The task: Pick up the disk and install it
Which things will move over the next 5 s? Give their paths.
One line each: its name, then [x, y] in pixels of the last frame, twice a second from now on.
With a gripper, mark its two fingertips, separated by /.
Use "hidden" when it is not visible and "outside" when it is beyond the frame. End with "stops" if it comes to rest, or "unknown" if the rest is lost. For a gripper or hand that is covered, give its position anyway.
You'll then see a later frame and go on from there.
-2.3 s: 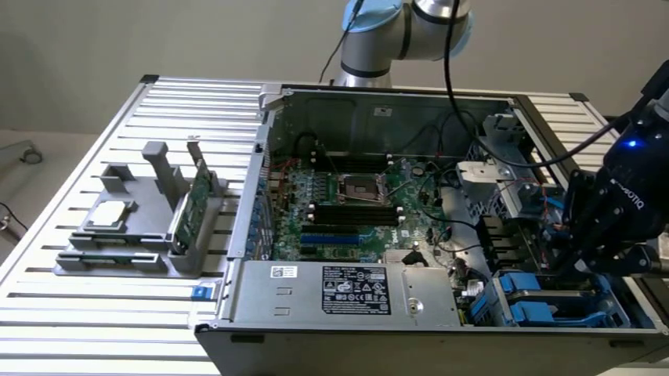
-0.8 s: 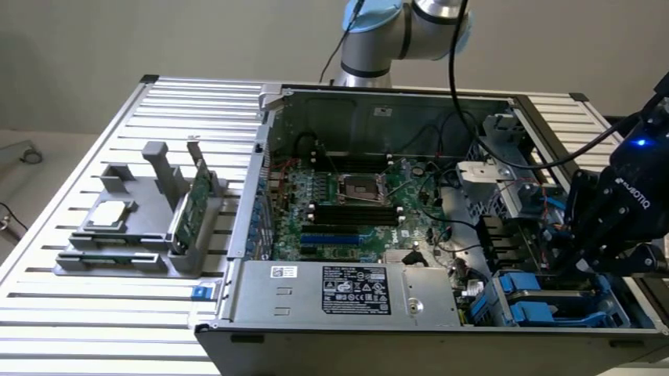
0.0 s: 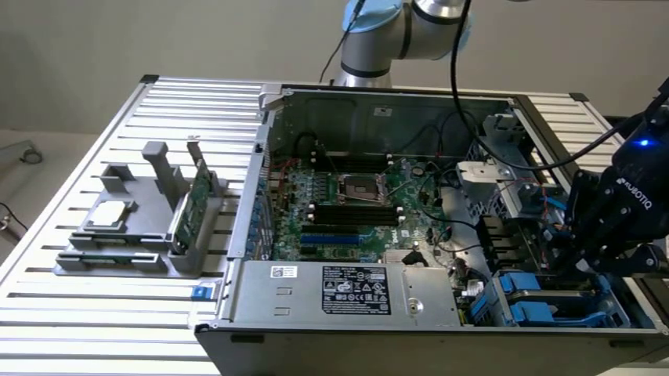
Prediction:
gripper: [564, 277]/[561, 272] [563, 277]/[560, 272] [564, 277]/[561, 272] [565, 277]/[562, 272] [564, 278]/[561, 273] [564, 280]/[562, 275] [565, 282]/[562, 277] [565, 284]/[562, 279] [564, 288]/[561, 282] [564, 289]/[561, 283] [568, 294]/[559, 277]

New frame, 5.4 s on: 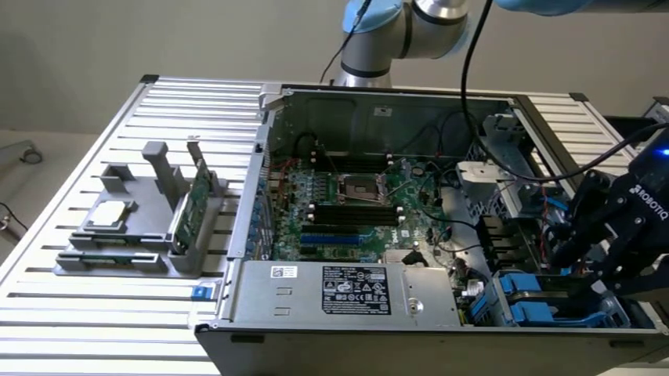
gripper: [575, 298]/[558, 267] [578, 294]/[561, 262] [583, 289]/[565, 257] [589, 283]/[570, 251] [597, 276]/[576, 243] [596, 273]/[575, 240] [593, 271]/[572, 238] [586, 265]/[566, 233] [580, 257]/[561, 227] [576, 258]/[557, 228] [572, 257]/[554, 227]

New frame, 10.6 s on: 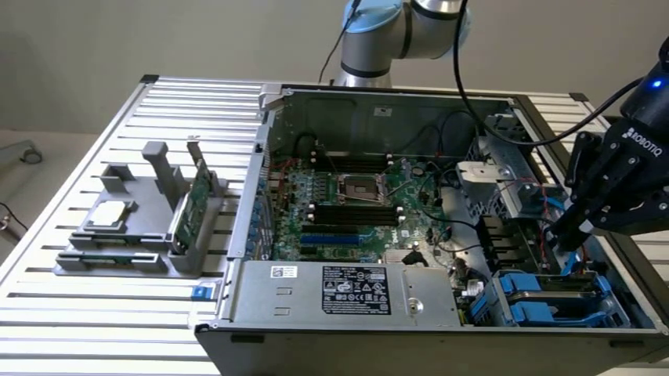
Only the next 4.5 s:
gripper: [564, 244]/[560, 237] [556, 244]/[551, 237] [555, 245]/[550, 238] [554, 252]/[550, 245] [553, 259]/[549, 252] [552, 262]/[549, 256] [553, 266]/[550, 261] [553, 268]/[551, 263] stops

